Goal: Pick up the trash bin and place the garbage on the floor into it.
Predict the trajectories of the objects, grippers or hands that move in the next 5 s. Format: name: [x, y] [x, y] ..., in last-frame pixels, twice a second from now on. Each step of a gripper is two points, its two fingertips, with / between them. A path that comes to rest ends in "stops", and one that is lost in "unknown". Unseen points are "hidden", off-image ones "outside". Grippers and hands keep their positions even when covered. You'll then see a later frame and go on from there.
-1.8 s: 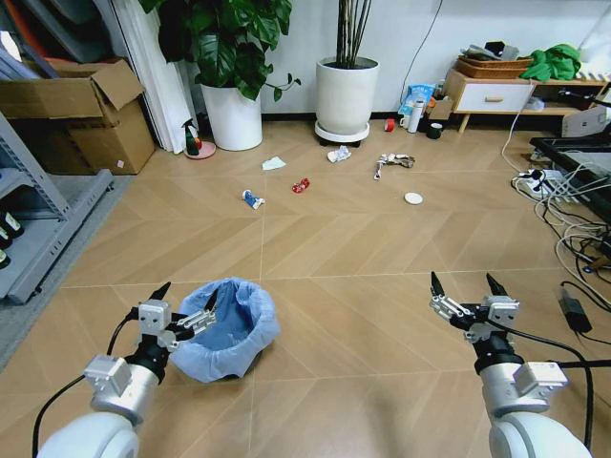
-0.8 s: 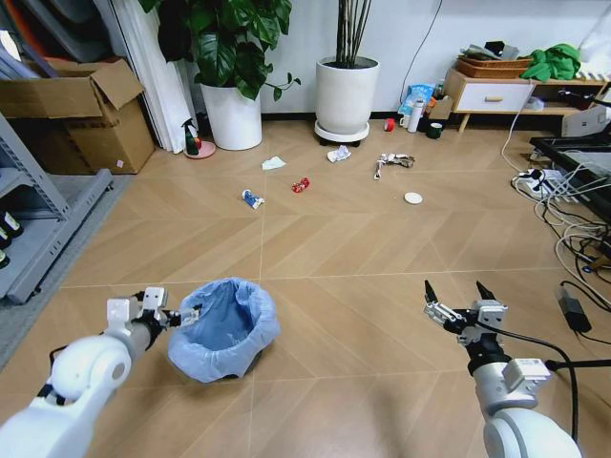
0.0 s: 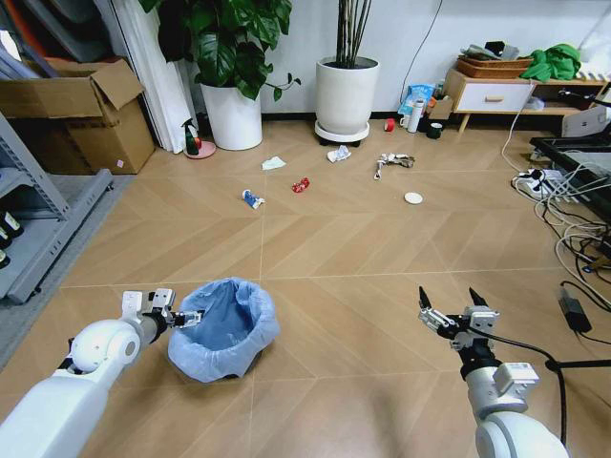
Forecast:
trash bin with blue liner: [224, 330] [223, 332] [222, 334] [217, 331] [212, 326] [215, 330] [219, 334] [221, 333] stops
blue and white carton: [253, 199] [253, 199] [253, 199] [253, 199] [253, 199] [253, 205] [258, 216] [269, 231] [281, 252] [295, 274] [310, 301]
crumpled red wrapper: [301, 185] [301, 185] [301, 185] [301, 185] [301, 185] [302, 190] [309, 200] [322, 214] [337, 231] [353, 251] [373, 273]
pale blue face mask: [274, 164] [274, 164] [274, 164] [274, 164] [274, 164] [274, 167] [279, 175] [289, 186] [301, 200] [313, 215] [326, 231]
robot's left gripper: [172, 311]/[203, 313] [181, 316]/[195, 317] [191, 319]/[191, 319] [190, 311]/[190, 311] [166, 317]/[166, 317] [171, 320]/[171, 320] [175, 320]/[175, 320] [178, 320]/[179, 320] stops
robot's right gripper: [466, 289]/[423, 289] [463, 289]/[421, 289] [462, 289]/[420, 289] [472, 284]/[429, 282] [478, 277]/[433, 276] [477, 277]/[432, 276] [477, 276]/[432, 275] [476, 276]/[431, 275] [473, 278]/[428, 277] stops

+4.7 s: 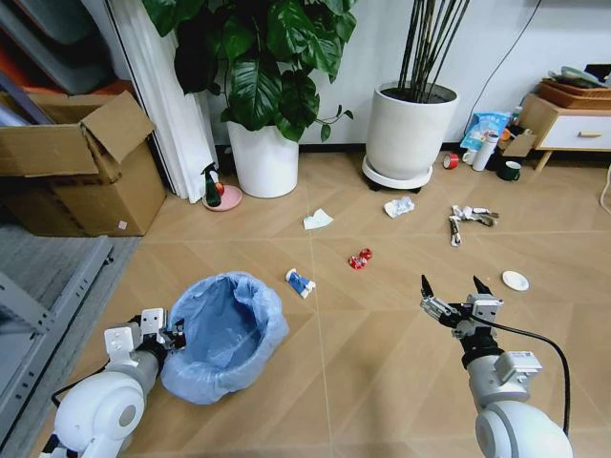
blue and white carton: [301, 283] [317, 312] [336, 349] [339, 358] [342, 368] [344, 373] [344, 373] [344, 371] [344, 366] [350, 337] [365, 271]
crumpled red wrapper: [360, 259] [381, 283] [405, 314] [409, 322] [413, 329] [415, 334] stops
pale blue face mask: [318, 220] [332, 239] [348, 260] [351, 265] [353, 271] stops
robot's right gripper: [470, 278]/[426, 277] [468, 278]/[424, 278] [465, 281]/[422, 282] [443, 291]/[405, 296] [403, 314]/[376, 331] [362, 341]/[343, 364] [340, 355]/[321, 375] [337, 360]/[324, 370] [332, 364]/[327, 368] [338, 340]/[336, 341] [355, 249]/[353, 250]

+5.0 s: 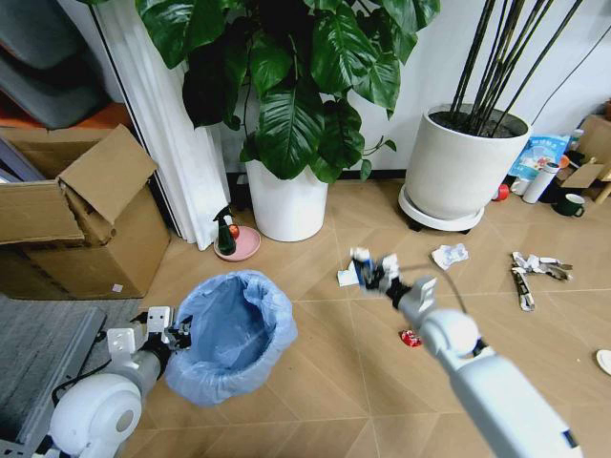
trash bin with blue liner: [230, 337] [233, 338] [236, 339] [236, 334] [237, 331] [239, 331] [243, 333] [246, 335] stops
blue and white carton: [365, 271] [302, 284] [240, 298] [232, 330] [236, 345] [238, 345] [242, 347] [245, 349] stops
crumpled red wrapper: [415, 334] [415, 334] [415, 334] [415, 334] [415, 334] [415, 334] [415, 334] [416, 333] [417, 330] [420, 326] [422, 298]
robot's left gripper: [191, 320]/[191, 320] [205, 314]/[205, 314] [205, 315]/[205, 315] [203, 313]/[203, 313] [201, 312]/[202, 312] [204, 313]/[204, 313] [209, 314]/[209, 314] [212, 315]/[212, 315] stops
robot's right gripper: [355, 249]/[353, 250] [282, 219]/[279, 221] [206, 276]/[203, 279] [226, 284]/[206, 302] [262, 246]/[231, 266] [366, 254]/[338, 261] [427, 304]/[398, 302] [436, 335]/[409, 327] [430, 335]/[409, 328] [422, 333]/[415, 330] [426, 316]/[424, 316]

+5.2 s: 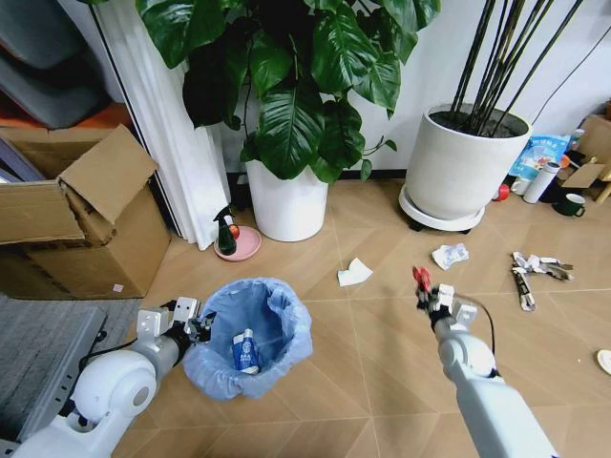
trash bin with blue liner: [247, 338] [247, 338] [245, 331] [242, 326] [243, 326] [246, 328] [245, 329] [247, 330] [250, 333] [252, 338] [253, 343]
crumpled red wrapper: [422, 281] [337, 231] [232, 262] [241, 320] [258, 332] [264, 333] [263, 333] [266, 335] [268, 337] [271, 341] [272, 345]
pale blue face mask: [354, 274] [354, 274] [354, 274] [354, 274] [354, 274] [354, 274] [349, 274] [341, 274] [324, 274] [306, 274] [292, 277]
robot's right gripper: [422, 287]/[420, 286] [343, 238]/[341, 238] [240, 273]/[238, 274] [241, 306]/[231, 313] [260, 285]/[231, 302] [321, 261]/[291, 272] [365, 257]/[334, 263] [407, 257]/[375, 262] [413, 266]/[380, 271] stops

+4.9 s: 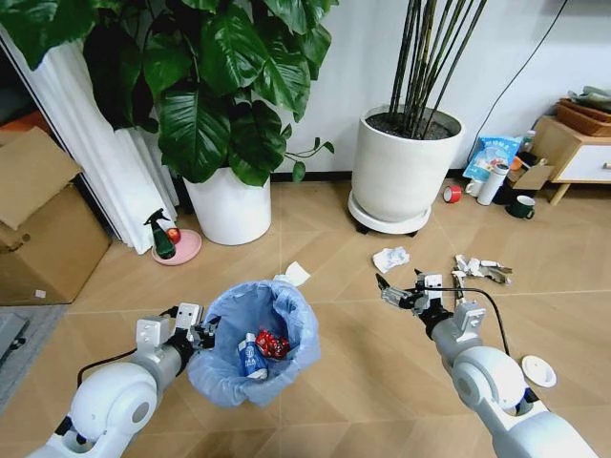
trash bin with blue liner: [253, 343] [255, 343] [237, 335] [221, 329] [219, 327] [214, 326] [202, 319] stops
blue and white carton: [252, 357] [253, 357] [236, 349] [223, 344] [221, 343] [217, 341] [204, 335] [200, 333] [203, 334] stops
crumpled red wrapper: [272, 344] [273, 345] [255, 336] [240, 332] [238, 331] [234, 328] [221, 322] stops
pale blue face mask: [292, 277] hidden hidden [284, 313] [283, 326] [281, 340] stops
robot's left gripper: [218, 320]/[218, 320] [219, 321]/[219, 321] [203, 315]/[204, 315] [180, 310]/[180, 310] [182, 310]/[182, 310] [178, 310]/[178, 310] [158, 304]/[158, 304] [162, 305]/[162, 305] stops
robot's right gripper: [412, 271]/[379, 275] [412, 274]/[379, 278] [411, 274]/[379, 280] [415, 278]/[382, 284] [416, 280]/[382, 285] [401, 287]/[371, 297] [338, 319]/[316, 338] [302, 328]/[280, 347] [294, 333]/[274, 351] [292, 335]/[272, 353] [286, 337]/[268, 352]

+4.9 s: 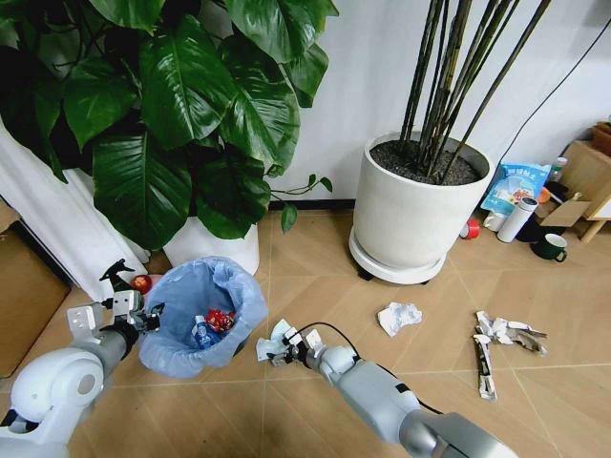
trash bin with blue liner: [202, 317] [205, 317] [206, 320] [216, 325] [230, 324] [247, 315] [259, 315] [259, 314] [258, 312] [252, 314] [247, 316]
blue and white carton: [205, 334] [208, 334] [209, 336] [217, 341] [231, 340] [247, 332] [258, 331] [257, 331] [255, 329] [250, 331] [245, 333]
crumpled red wrapper: [220, 321] [222, 321] [223, 323] [233, 329] [246, 330] [263, 323] [273, 323] [273, 323] [272, 322] [267, 324] [264, 325]
pale blue face mask: [278, 342] [276, 337] [281, 337] [305, 299] [314, 246] [297, 228] [265, 273] [263, 293] [255, 315] [248, 317] [243, 319]
robot's left gripper: [162, 307]/[162, 307] [164, 306]/[164, 306] [166, 309]/[167, 309] [176, 311]/[176, 311] [194, 310]/[194, 310] [217, 296]/[217, 296] [227, 295]/[227, 295] [228, 295]/[228, 295] [226, 293]/[226, 293] [215, 298]/[216, 298] [215, 298]/[215, 298]
robot's right gripper: [287, 337]/[268, 354] [283, 339]/[273, 348] [285, 343]/[285, 343] [307, 311]/[307, 311] [322, 249]/[321, 249] [302, 229]/[302, 230] [269, 287]/[269, 288] [278, 283]/[266, 293] [295, 261]/[267, 279] [363, 237]/[333, 243] [402, 297]/[375, 295]

